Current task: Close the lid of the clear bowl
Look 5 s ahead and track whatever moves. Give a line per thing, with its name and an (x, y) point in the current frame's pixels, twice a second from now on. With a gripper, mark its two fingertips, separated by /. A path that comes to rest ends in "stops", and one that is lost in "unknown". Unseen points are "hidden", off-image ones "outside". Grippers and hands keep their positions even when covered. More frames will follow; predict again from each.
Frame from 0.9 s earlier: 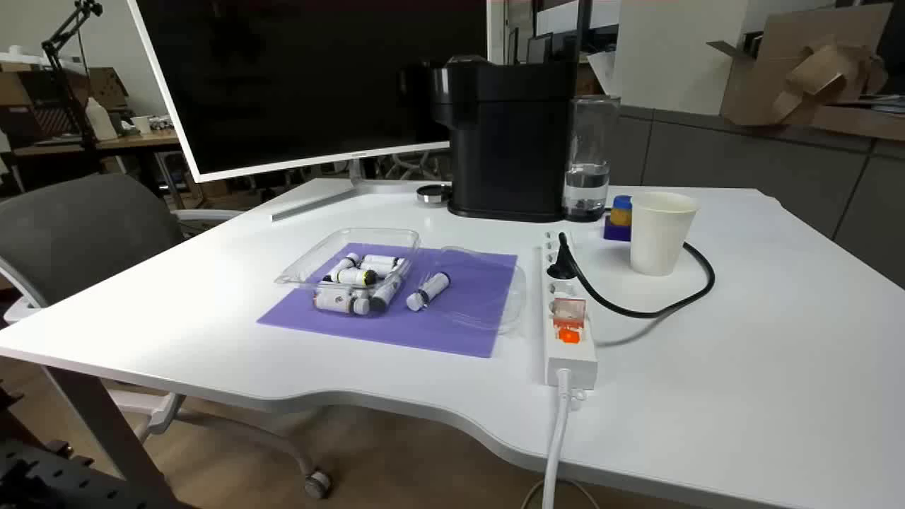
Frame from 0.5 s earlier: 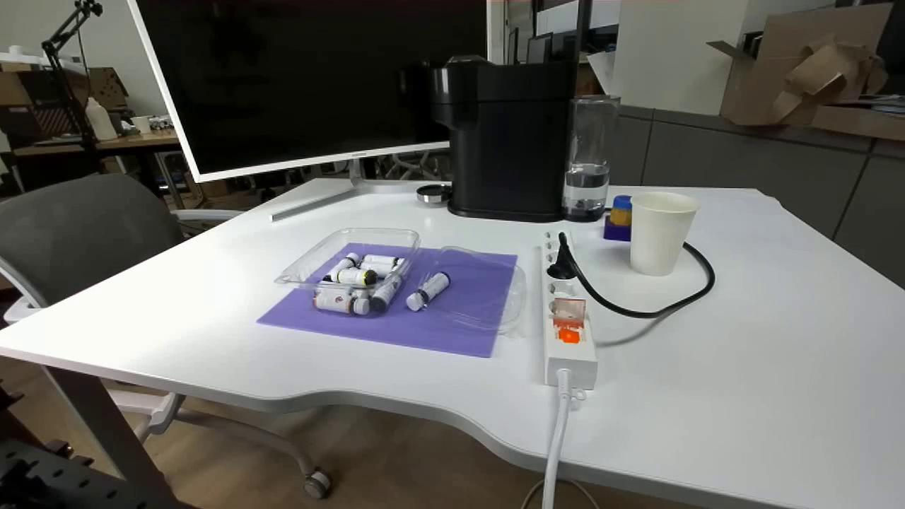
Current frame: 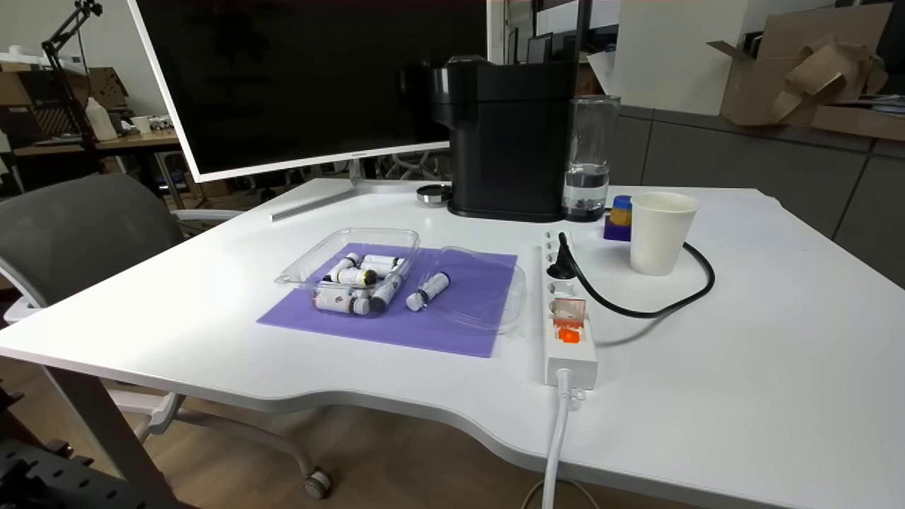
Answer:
black robot gripper: outside outside (515, 206)/(478, 178) (506, 240)/(473, 206) (483, 251)/(461, 214) (454, 248)/(447, 212) (444, 290)/(446, 245) (443, 298)/(446, 252) (434, 319)/(441, 268) (436, 341)/(444, 286) (451, 346)/(452, 290)

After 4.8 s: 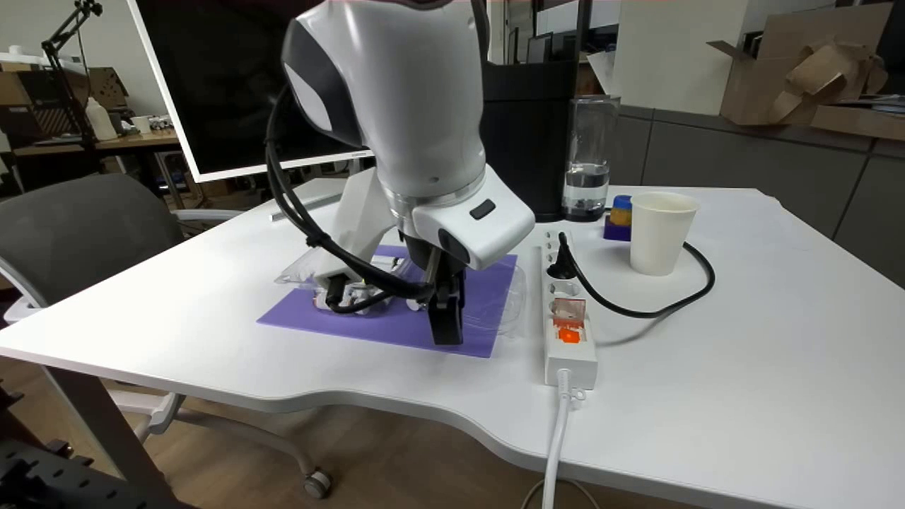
clear plastic lid: (470, 288) (470, 288) (470, 287) (471, 285) (467, 269) (462, 250) (457, 230) (435, 223) (414, 219) (395, 221) (379, 230)
black robot gripper: (448, 342)/(451, 287) (456, 351)/(454, 295) (459, 343)/(456, 303) (462, 333)/(459, 311) (465, 311)/(461, 295) (468, 287)/(462, 273) (471, 263)/(464, 252) (462, 233)/(454, 224) (451, 213)/(442, 206) (437, 207)/(426, 201) (401, 200)/(377, 198)

